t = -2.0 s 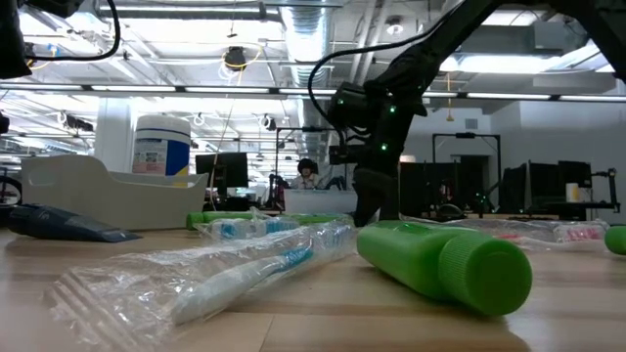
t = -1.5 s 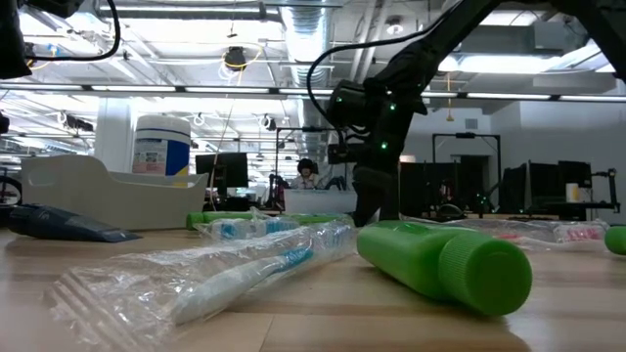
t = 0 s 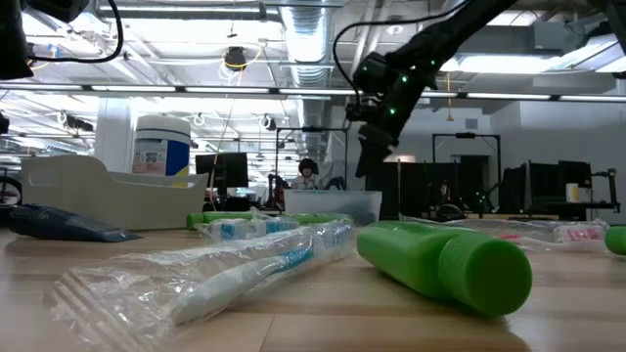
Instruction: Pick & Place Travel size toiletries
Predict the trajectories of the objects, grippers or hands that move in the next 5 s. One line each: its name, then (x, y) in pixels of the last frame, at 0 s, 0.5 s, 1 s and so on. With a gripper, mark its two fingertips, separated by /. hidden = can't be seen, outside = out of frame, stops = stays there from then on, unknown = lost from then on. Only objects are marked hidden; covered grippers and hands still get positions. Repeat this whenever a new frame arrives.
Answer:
robot's left gripper: outside outside outside (182, 28)/(177, 14) outside (200, 54)/(194, 32) (173, 134)/(148, 107) (113, 178)/(72, 163) (117, 196)/(62, 185) (103, 233)/(49, 236) (100, 228)/(62, 228)
robot's right gripper: (357, 174)/(362, 172) (335, 56)/(339, 62) outside outside outside outside (501, 63)/(501, 64) (499, 81)/(499, 81) stops

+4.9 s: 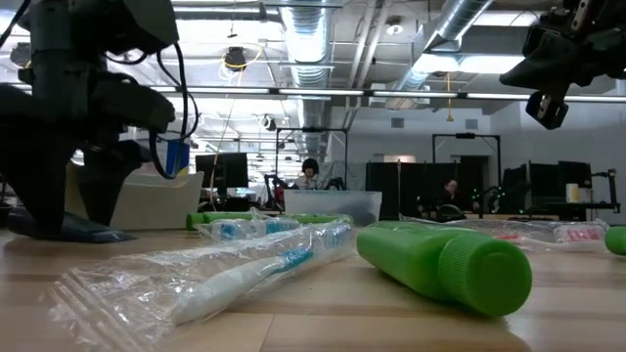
dark blue tube: (66, 225) (65, 226) (66, 227) (66, 228) (66, 228) (83, 211) (100, 195) (117, 178) (226, 126) (292, 118) (318, 147)
robot's left gripper: (101, 230)/(56, 232) (96, 227)/(72, 227) (100, 223)/(98, 223) (122, 191)/(119, 190) (112, 206)/(54, 193) (99, 249)/(31, 250) (101, 240)/(67, 242) (160, 182)/(140, 177) (273, 89)/(273, 85) (306, 109)/(311, 109) (330, 140)/(335, 142)
robot's right gripper: (500, 83)/(500, 83) (501, 86)/(501, 86) (501, 86)/(501, 86) (502, 87)/(502, 87) (505, 93)/(505, 93) stops

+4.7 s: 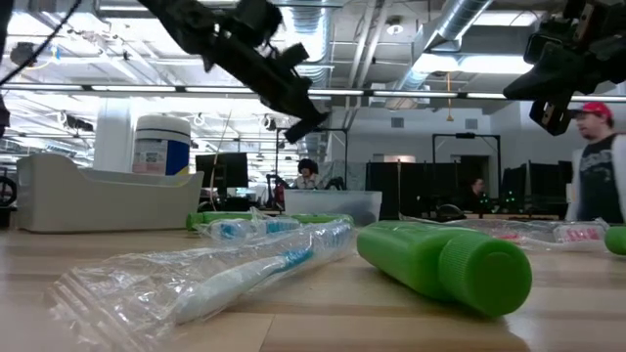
dark blue tube: (305, 126) (319, 156) (321, 181) (323, 206) stops
small green bottle: (229, 221) (229, 221) (229, 221) (229, 221) (229, 221) (229, 221) (229, 221) (229, 221) (229, 221) (230, 219) (239, 207)
robot's left gripper: (317, 118)/(322, 120) (332, 153)/(337, 154) (331, 170)/(336, 172) (331, 162)/(342, 166) (305, 116)/(316, 109) (273, 163)/(287, 158) (259, 198)/(272, 198) (246, 200)/(257, 205) (228, 215)/(237, 220) (228, 231)/(235, 234) (244, 217)/(249, 217)

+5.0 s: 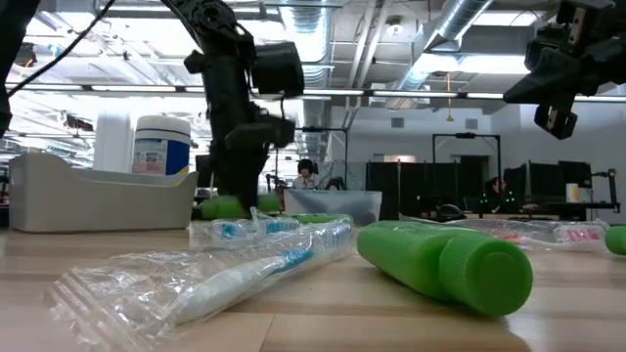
small green bottle: (240, 206) (191, 132) (124, 161) (113, 189) hidden hidden hidden hidden hidden hidden hidden
small green bottle: (316, 222) (316, 222) (316, 222) (316, 222) (316, 222) (316, 222) (316, 222) (316, 219) (297, 195) (195, 142) (119, 172)
robot's left gripper: (247, 212)/(253, 212) (206, 125)/(213, 123) (118, 172)/(128, 173) (113, 187)/(127, 188) (225, 134)/(240, 117) (305, 170)/(318, 157) (312, 218)/(323, 215) (307, 230)/(315, 231) (310, 190)/(318, 187) (178, 142)/(187, 139) (105, 181)/(118, 179)

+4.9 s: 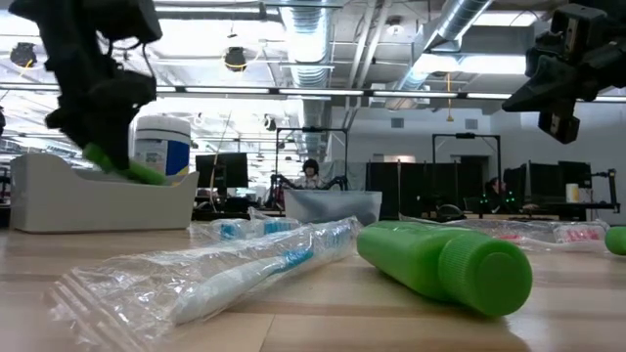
small green bottle: (124, 166) (108, 183) hidden hidden hidden hidden hidden hidden hidden hidden hidden
small green bottle: (620, 241) (620, 241) (620, 241) (620, 241) (619, 241) (614, 229) (515, 154) (399, 90) (362, 70) (361, 67) (361, 63)
robot's left gripper: (113, 172)/(125, 169) (94, 191)/(110, 191) (92, 187)/(114, 182) (138, 152)/(157, 139) (170, 143)/(186, 130) (186, 131)/(203, 116) (233, 94)/(248, 68) (285, 52)/(285, 15) (324, 69)/(319, 29) (359, 62)/(354, 22) (361, 57)/(357, 23)
robot's right gripper: (503, 110)/(503, 110) (503, 133)/(503, 133) (552, 164)/(552, 164) outside outside outside (520, 147)/(532, 160) (375, 90)/(381, 103) (352, 68)/(357, 83) (350, 65)/(355, 79) (350, 60)/(354, 75)

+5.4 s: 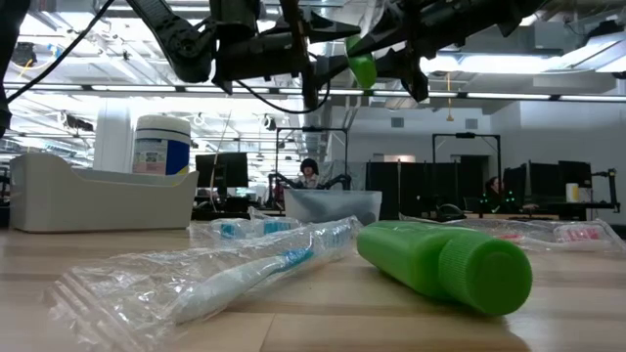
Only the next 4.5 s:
small green bottle: (361, 61) (310, 78) (258, 96) (201, 118) (120, 155) hidden hidden hidden hidden hidden
robot's left gripper: (362, 51)/(360, 27) (362, 43)/(361, 32) (345, 45)/(345, 34) (210, 107)/(214, 102) (155, 150)/(160, 149) (141, 161)/(153, 156) (153, 154)/(170, 142) (166, 134)/(182, 117) (195, 111)/(212, 89) (213, 97)/(229, 72)
robot's right gripper: (350, 57)/(354, 73) (350, 58)/(354, 74) (348, 44)/(355, 77) (375, 81)/(384, 107) (458, 128)/(469, 148) outside outside outside outside (603, 160)/(602, 165)

